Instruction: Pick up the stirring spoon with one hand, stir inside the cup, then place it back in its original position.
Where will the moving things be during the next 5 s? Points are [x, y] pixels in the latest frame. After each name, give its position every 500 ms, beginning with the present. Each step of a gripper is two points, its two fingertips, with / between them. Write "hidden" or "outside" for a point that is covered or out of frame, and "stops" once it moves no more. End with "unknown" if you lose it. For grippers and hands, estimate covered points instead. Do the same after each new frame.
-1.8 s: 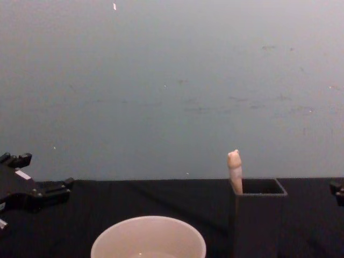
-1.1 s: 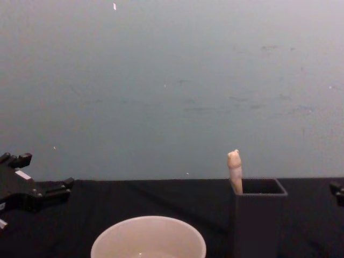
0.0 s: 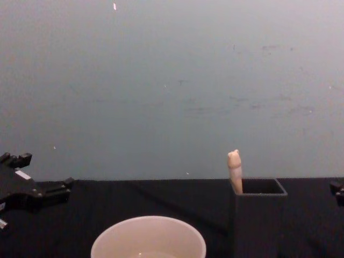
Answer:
wooden-handled metal spoon: [241, 205] [241, 205] [241, 205] [241, 205] [241, 205] [241, 205] [241, 205] [241, 205] [241, 205] [243, 204] [243, 196]
robot's right gripper: [336, 187]/outside [331, 178]/outside [308, 160]/outside [260, 167]/[296, 150] [224, 170]/[260, 152] [211, 168]/[248, 153] [207, 173]/[244, 158] [207, 174]/[244, 158] [212, 171]/[239, 160] [222, 167]/[231, 163] [224, 161]/[231, 158]

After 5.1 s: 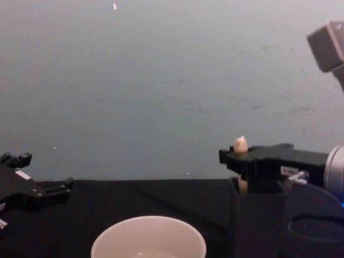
wooden-handled metal spoon: [243, 193] [246, 145] [228, 119] [196, 131] [177, 155] [161, 182] [145, 209] [147, 219] [153, 226] [153, 230] [145, 220]
robot's right gripper: [224, 156]/[232, 153] [233, 100]/[241, 99] [234, 34]/[242, 34] [184, 69]/[192, 67] [144, 118]/[153, 115] [128, 153]/[137, 150] [123, 169]/[132, 165] [136, 171]/[145, 167] [148, 172]/[157, 168] [135, 183]/[144, 178] [122, 173]/[132, 169]

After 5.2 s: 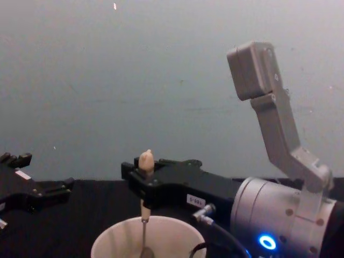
wooden-handled metal spoon: [146, 214] [169, 212] [173, 225] [142, 234] [144, 213] [156, 217] [169, 221] [149, 234] [142, 218] [153, 209] [159, 173]
robot's right gripper: [127, 169]/[136, 165] [151, 167]/[160, 163] [157, 175]/[165, 171] [124, 184]/[134, 179] [126, 167]/[136, 163] [142, 164]/[150, 161] [156, 170]/[165, 166] [132, 184]/[141, 179] [116, 170]/[126, 166] [138, 164]/[147, 161] [144, 130]/[153, 128]

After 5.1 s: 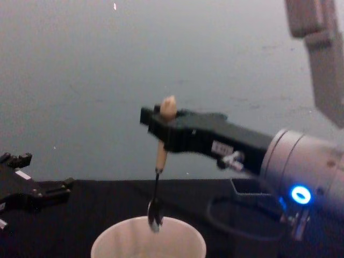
wooden-handled metal spoon: [160, 164] [204, 102] [245, 112] [256, 139] [254, 174] [252, 196] [250, 202] [250, 202] [251, 201] [253, 201] [247, 205]
robot's right gripper: [147, 115]/[157, 113] [197, 48]/[207, 48] [244, 62]/[253, 61] [245, 89]/[254, 88] [241, 135]/[249, 133] [238, 156]/[246, 153] [237, 161]/[245, 158] [237, 161]/[245, 158] [237, 161]/[245, 158] [231, 162]/[249, 156] [220, 165]/[258, 154]

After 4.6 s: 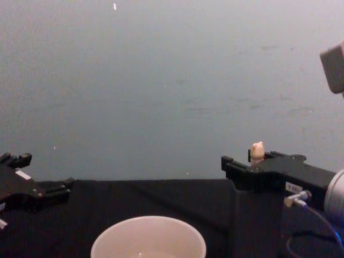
wooden-handled metal spoon: [254, 200] [245, 206] stops
robot's right gripper: [228, 162]/[250, 156] [219, 165]/[260, 153] [219, 165]/[261, 153] [218, 150]/[261, 140] [241, 81]/[286, 81] [281, 122]/[327, 117] [285, 186]/[329, 175] [284, 193]/[328, 181] stops

